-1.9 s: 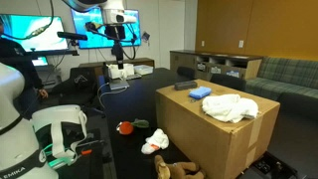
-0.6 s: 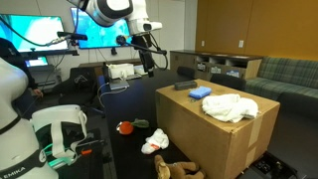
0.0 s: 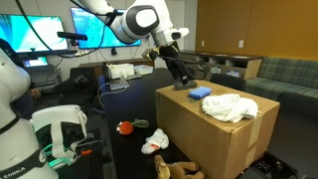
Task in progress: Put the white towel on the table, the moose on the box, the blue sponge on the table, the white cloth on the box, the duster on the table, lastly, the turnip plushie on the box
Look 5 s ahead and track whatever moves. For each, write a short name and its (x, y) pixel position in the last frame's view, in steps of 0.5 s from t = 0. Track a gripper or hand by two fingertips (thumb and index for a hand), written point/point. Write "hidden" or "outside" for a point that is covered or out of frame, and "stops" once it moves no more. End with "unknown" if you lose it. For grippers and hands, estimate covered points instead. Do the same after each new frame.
white towel: (230, 107) (230, 107) (230, 107) (231, 108) (232, 108) (233, 113) (232, 131) (204, 155) (198, 172) hidden hidden
gripper: (185, 84)/(176, 80) (208, 94)/(198, 88) (220, 106)/(210, 98) (225, 115)/(218, 108) (221, 110)/(219, 108) (221, 112)/(219, 110) (218, 121)/(217, 120) (193, 152)/(193, 149) (190, 173)/(190, 170) outside (191, 177)/(190, 161)

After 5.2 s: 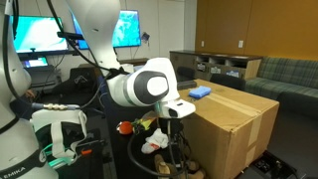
brown moose plushie: (178, 170) (178, 170) (178, 170) (178, 170) (178, 170) (178, 171) (178, 171) (176, 166) (173, 147) (177, 116) (189, 103)
gripper: (180, 172)/(179, 156) (158, 167)/(157, 151) (155, 167)/(153, 152) (162, 168)/(160, 152) (172, 175)/(168, 158) outside/(171, 170) outside/(170, 177) (170, 170)/(169, 168) (168, 150)/(167, 148) (171, 116)/(170, 115) (179, 93)/(178, 92)

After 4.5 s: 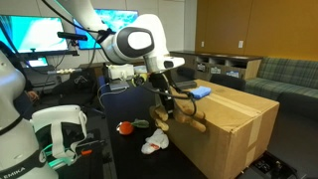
brown moose plushie: (176, 117) (188, 104) (200, 94) (214, 104) (217, 106) (220, 107) stops
gripper: (171, 118)/(170, 117) (178, 94)/(177, 93) (192, 96)/(192, 95) (205, 108)/(205, 106) (212, 110)/(211, 108) (213, 100)/(209, 95) (206, 83)/(198, 78) (195, 89)/(185, 83) (197, 96)/(185, 91) (202, 96)/(189, 91) (205, 92)/(192, 88)

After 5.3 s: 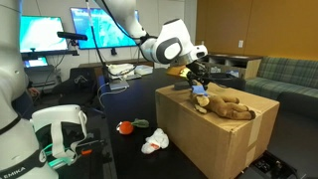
brown moose plushie: (221, 107) (221, 107) (221, 107) (221, 107) (221, 107) (220, 107) (218, 107) (215, 107) stops
blue sponge: (199, 91) (199, 91) (199, 92) (199, 92) (200, 93) (197, 94) (190, 95) (182, 96) (172, 99) (175, 148) (171, 173)
human hand on the right: (39, 92)/(38, 96) (41, 94)/(40, 98) (43, 95)/(42, 99) (43, 95)/(41, 99) (43, 96)/(41, 100) (43, 96)/(41, 100) (44, 96)/(42, 100) stops
gripper: (206, 89)/(192, 86) (201, 89)/(187, 87) (206, 83)/(191, 83) (214, 87)/(198, 88) (216, 96)/(199, 95) (212, 98)/(197, 97) (203, 97)/(197, 96) (191, 95)/(190, 95) (181, 97)/(180, 97) (171, 104)/(170, 104) (157, 109)/(156, 108)

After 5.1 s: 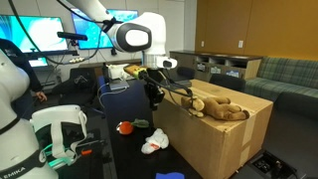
white cloth with orange mark: (156, 142) (156, 142) (156, 142) (156, 142) (156, 142) (156, 142) (156, 142) (154, 141) (152, 138) (151, 132) (154, 118)
gripper: (155, 110)/(153, 108) (140, 119)/(134, 113) (138, 124)/(132, 115) (139, 126)/(133, 116) (148, 133)/(141, 123) (152, 135)/(144, 126) (157, 143)/(147, 133) (157, 145)/(148, 134) (154, 143)/(148, 137) (152, 136)/(150, 134) (149, 118)/(148, 117)

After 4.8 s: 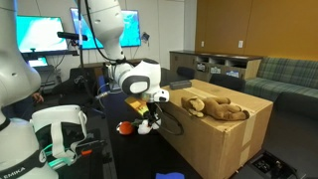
white cloth with orange mark: (149, 125) (163, 107) (176, 90) (190, 86) (205, 91) (207, 90) stops
human hand on the left: outside outside (8, 35)/(18, 38) outside outside outside outside (18, 29)/(23, 31) (21, 36)/(27, 38) (25, 40)/(32, 42) (27, 41)/(35, 44)
gripper: (150, 126)/(149, 125) (155, 102)/(154, 102) (174, 87)/(173, 86) (192, 89)/(191, 89) (205, 94)/(204, 94) (210, 93)/(205, 92) (210, 79)/(201, 79) (195, 69)/(188, 68) (185, 78)/(180, 75) (182, 85)/(176, 80) (180, 89)/(174, 84)

